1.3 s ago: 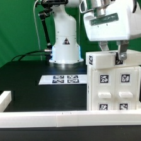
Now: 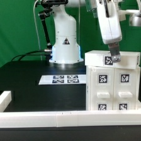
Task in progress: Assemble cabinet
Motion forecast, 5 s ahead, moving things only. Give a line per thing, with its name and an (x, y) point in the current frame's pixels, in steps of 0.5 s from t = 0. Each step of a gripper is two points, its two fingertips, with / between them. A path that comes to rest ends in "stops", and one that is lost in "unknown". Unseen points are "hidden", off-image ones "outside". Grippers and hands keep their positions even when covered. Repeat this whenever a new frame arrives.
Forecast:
white cabinet top block: (113, 59) (113, 60) (113, 60) (113, 60) (113, 60) (113, 60) (113, 60) (113, 60) (114, 60) (115, 60) (116, 59)
gripper: (116, 57)/(117, 61) (117, 47)/(122, 48) (116, 46)/(125, 45) (107, 48)/(136, 44) (105, 49)/(140, 44) (103, 50)/(136, 45) (108, 53)/(132, 47) (108, 58)/(128, 52) (105, 61)/(122, 55) (106, 60)/(122, 56) (105, 59)/(127, 56)

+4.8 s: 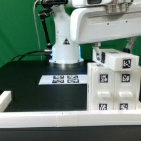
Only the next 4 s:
white cabinet top block: (115, 59) (116, 59) (114, 59) (114, 60) (115, 59) (111, 58) (110, 59) stops
white cabinet body with doors: (114, 90) (114, 89) (114, 90) (114, 90) (114, 90) (111, 89) (109, 89) stops
gripper: (104, 60)/(125, 56) (104, 58)/(128, 57) (104, 58)/(126, 58) (105, 58)/(123, 59) (110, 57)/(118, 59) (112, 56)/(110, 59) (112, 56)/(109, 60) (116, 52)/(113, 56) (122, 45)/(120, 47)

